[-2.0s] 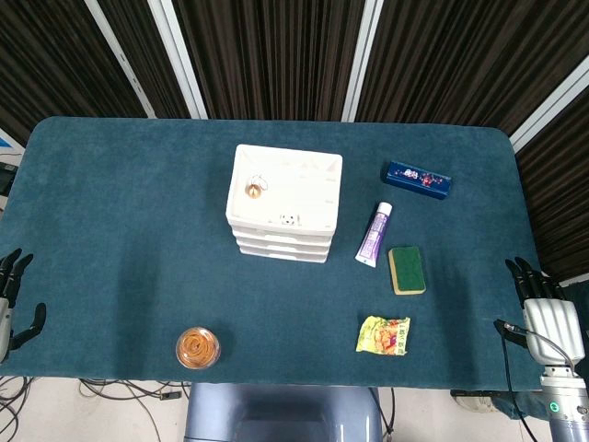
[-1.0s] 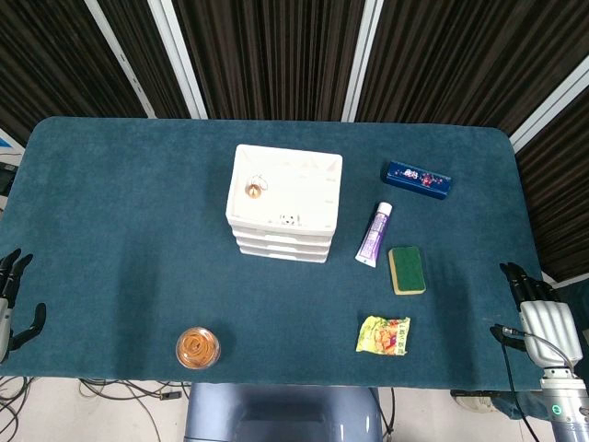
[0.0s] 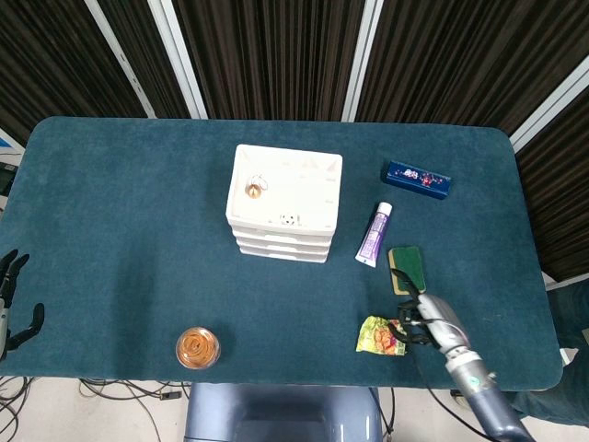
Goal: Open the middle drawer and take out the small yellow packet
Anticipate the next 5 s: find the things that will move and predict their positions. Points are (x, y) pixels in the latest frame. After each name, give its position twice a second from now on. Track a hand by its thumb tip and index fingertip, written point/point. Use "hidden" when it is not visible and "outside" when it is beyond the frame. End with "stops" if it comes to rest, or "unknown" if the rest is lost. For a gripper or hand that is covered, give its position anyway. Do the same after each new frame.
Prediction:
right robot hand: (390, 325)/(391, 269) (331, 318)/(332, 268) (306, 314)/(306, 266) (285, 306)/(283, 262) (277, 291)/(274, 251) (273, 286)/(272, 247) (269, 284)/(269, 246) (267, 284)/(268, 246) (266, 282)/(268, 245) (263, 281)/(265, 244) (261, 282)/(264, 245)

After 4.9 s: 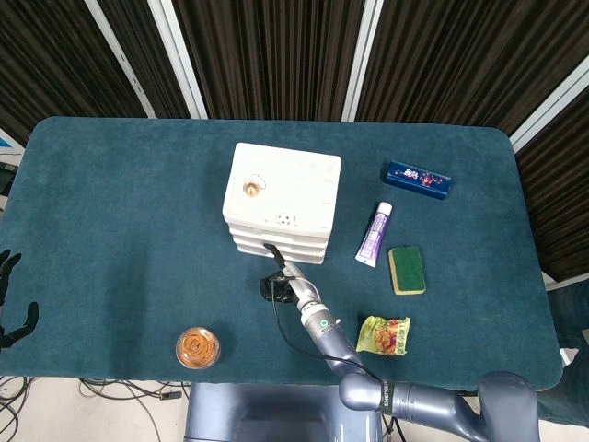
small yellow packet: hidden hidden (267, 241) (264, 246) (262, 252) (259, 258) (257, 264) stops
clear plastic drawer: (283, 223) (282, 227) (278, 235) (275, 241) (273, 248) (270, 255) (269, 260) stops
red bottle cap: hidden (310, 246) (308, 252) (306, 260) (303, 268) (301, 276) (298, 283) stops
right robot hand: (261, 281)/(264, 244) (260, 285)/(261, 249) (260, 294)/(259, 257) (258, 301)/(255, 264) (256, 308)/(252, 271) (254, 316)/(250, 277) (254, 323)/(246, 285) (254, 328)/(246, 289) (255, 339)/(244, 294) (283, 316)/(274, 261) (284, 297)/(277, 254)

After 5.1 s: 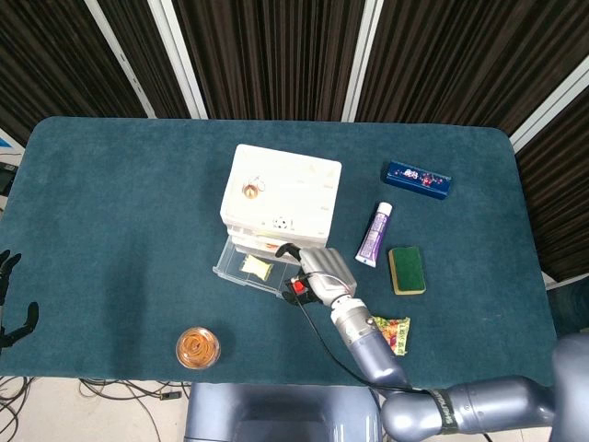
right robot hand: (283, 294)/(277, 254) (272, 286)/(267, 252) (266, 284)/(261, 254) (262, 280)/(257, 253) (259, 277)/(255, 254) (256, 275)/(252, 255) (255, 275)/(252, 257) stops

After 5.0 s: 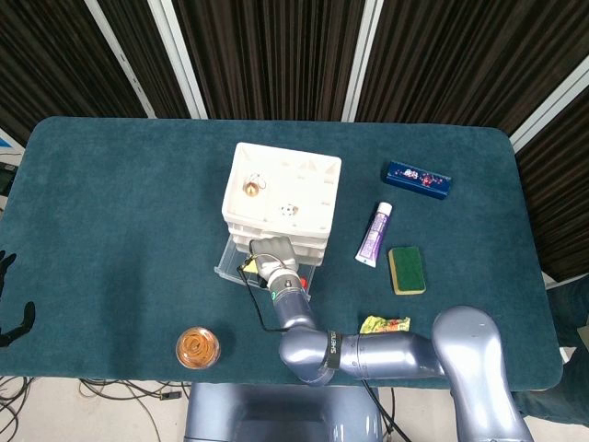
small yellow packet: (258, 267) (260, 269) (261, 271) (261, 274) (261, 273) (264, 274) (268, 269) (286, 263) (338, 277) (352, 282) (348, 286)
right robot hand: (258, 276)/(255, 260) (259, 277)/(257, 261) (260, 278)/(258, 262) (260, 281)/(258, 264) (261, 280)/(258, 262) (266, 281)/(261, 265) (270, 277)/(266, 259) (286, 273)/(285, 254) (340, 287)/(339, 270) (354, 290)/(353, 275) (355, 293)/(354, 270)

